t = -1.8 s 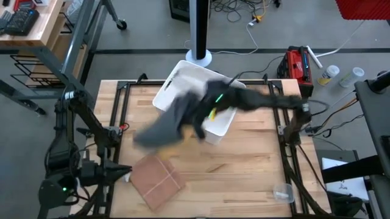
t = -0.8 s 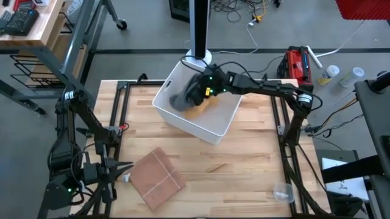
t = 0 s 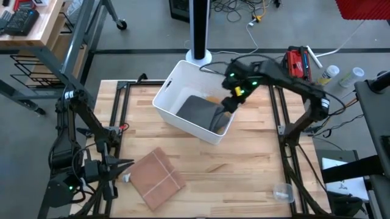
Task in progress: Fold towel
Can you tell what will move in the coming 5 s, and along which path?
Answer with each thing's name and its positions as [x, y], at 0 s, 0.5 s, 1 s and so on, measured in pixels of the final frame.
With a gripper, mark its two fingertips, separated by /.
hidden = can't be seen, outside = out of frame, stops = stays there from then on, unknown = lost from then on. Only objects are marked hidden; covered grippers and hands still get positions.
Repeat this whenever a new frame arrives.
gray towel: [201, 114] [198, 114] [195, 114] [186, 115] [184, 115] [184, 115] [184, 115] hidden [184, 116] stops
yellow towel: [211, 113] [208, 111] [204, 110] [196, 109] [194, 109] [194, 109] [194, 109] hidden [194, 109] hidden hidden
pink towel with white stripes: [157, 179] [158, 180] [161, 181] [169, 181] [174, 181] [178, 182] [181, 182] [180, 135] [178, 105] [188, 105] [192, 107]
white plastic bin: [199, 102] [196, 101] [192, 100] [181, 100] stops
left gripper: [134, 160]/[135, 162] [145, 160]/[143, 163] [155, 161]/[152, 164] [164, 165]/[162, 168] [168, 167]/[166, 171] [170, 169]/[167, 175] [172, 171]/[169, 179] [158, 151]/[157, 155] [150, 125]/[150, 126] [150, 116]/[150, 117] [149, 120]/[149, 121]
right gripper: [224, 112]/[220, 110] [206, 137]/[206, 132] [193, 159]/[194, 151] [202, 164]/[201, 155] [198, 171]/[197, 163] [189, 178]/[188, 173] [180, 186]/[180, 183] [184, 130]/[184, 128] [180, 95]/[180, 93] [196, 97]/[193, 94] [214, 116]/[211, 112]

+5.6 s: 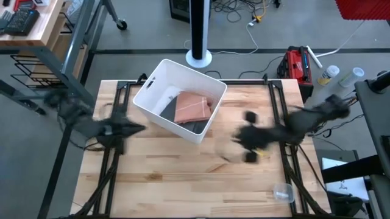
left gripper: [146, 127]/[146, 128] [149, 132]/[149, 133] [150, 135]/[150, 136] [149, 134]/[149, 135] [155, 137]/[155, 138] [157, 137]/[157, 139] stops
right gripper: [232, 141]/[232, 136] [239, 135]/[239, 132] [245, 131]/[245, 130] [245, 134]/[245, 132] stops

